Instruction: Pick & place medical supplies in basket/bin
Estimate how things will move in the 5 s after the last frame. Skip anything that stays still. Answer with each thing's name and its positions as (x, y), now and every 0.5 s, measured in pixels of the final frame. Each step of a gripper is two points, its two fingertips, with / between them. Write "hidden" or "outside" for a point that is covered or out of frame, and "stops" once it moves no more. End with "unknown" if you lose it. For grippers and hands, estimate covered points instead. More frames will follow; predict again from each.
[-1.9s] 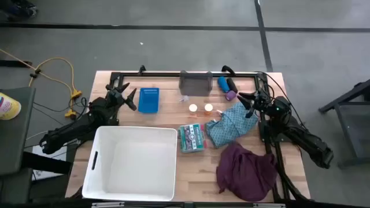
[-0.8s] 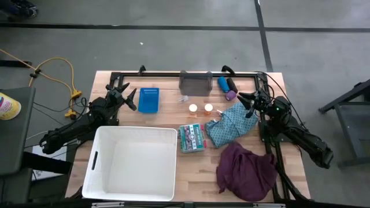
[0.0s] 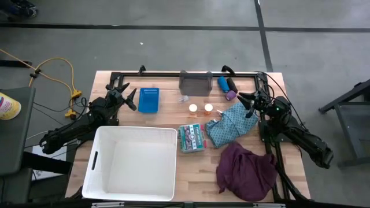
robot's right gripper: (237, 96)/(238, 94) (237, 96)/(238, 94) (237, 96)/(238, 94) (237, 96)/(238, 94) (237, 96)/(238, 94) (239, 91)/(240, 89) (239, 81)/(240, 79) (237, 76)/(238, 74) (233, 71)/(236, 69) (228, 69)/(231, 67) (227, 69)/(230, 67)

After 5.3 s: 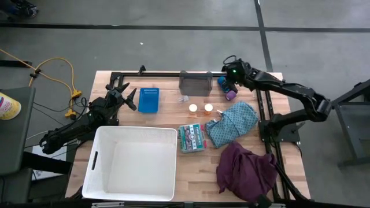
robot's right gripper: (226, 76)/(229, 73) (227, 84)/(229, 82) (229, 82)/(231, 81) (231, 80)/(233, 78) (230, 82)/(233, 80) (230, 83)/(234, 80) (230, 84)/(236, 81) (229, 87)/(235, 84) stops

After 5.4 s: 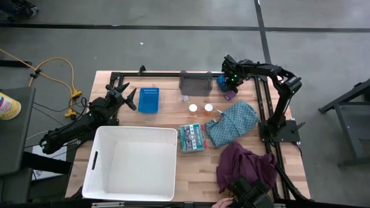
black bandage roll: (232, 86) (230, 83) (229, 79) (219, 81) (206, 85) (202, 84) (198, 84) stops
robot's right gripper: (230, 88)/(233, 87) (232, 79)/(235, 77) (233, 74)/(237, 73) (214, 77)/(217, 75) (203, 85)/(205, 82) (199, 79)/(201, 77) (198, 79)/(200, 77) (201, 83)/(203, 81) (201, 84)/(203, 81) (200, 84)/(204, 80) (199, 82)/(203, 78)

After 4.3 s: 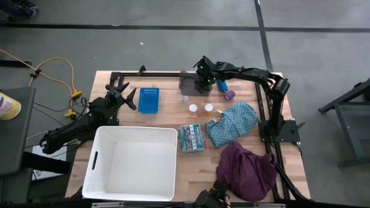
robot's right gripper: (200, 84)/(204, 80) (200, 84)/(204, 80) (201, 76)/(205, 71) (207, 80)/(211, 76) (218, 85)/(223, 82) (226, 88)/(231, 84) (229, 94)/(234, 91) (229, 96)/(234, 92) stops

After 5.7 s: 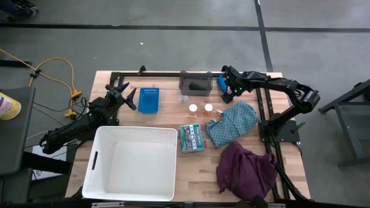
purple bandage roll: (229, 93) (229, 93) (229, 93) (229, 92) (229, 92) (230, 91) (221, 86) (212, 81) (204, 77) (200, 78) (200, 80)
robot's right gripper: (227, 98)/(235, 92) (226, 97)/(234, 91) (226, 97)/(233, 92) (227, 96)/(233, 91) (227, 96)/(233, 92) (226, 95)/(232, 91) (229, 88)/(235, 84) (214, 84)/(219, 79) (200, 77)/(205, 73) (199, 77)/(205, 74) (199, 79)/(206, 76)

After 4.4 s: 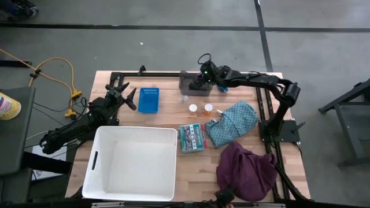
robot's right gripper: (199, 76)/(206, 73) (199, 79)/(206, 76) (200, 80)/(206, 77) (198, 81)/(207, 77) (198, 80)/(207, 77) (199, 72)/(208, 67) (201, 77)/(209, 72) (213, 80)/(220, 77) (222, 81)/(230, 77) (221, 86)/(229, 82) (219, 88)/(227, 85)

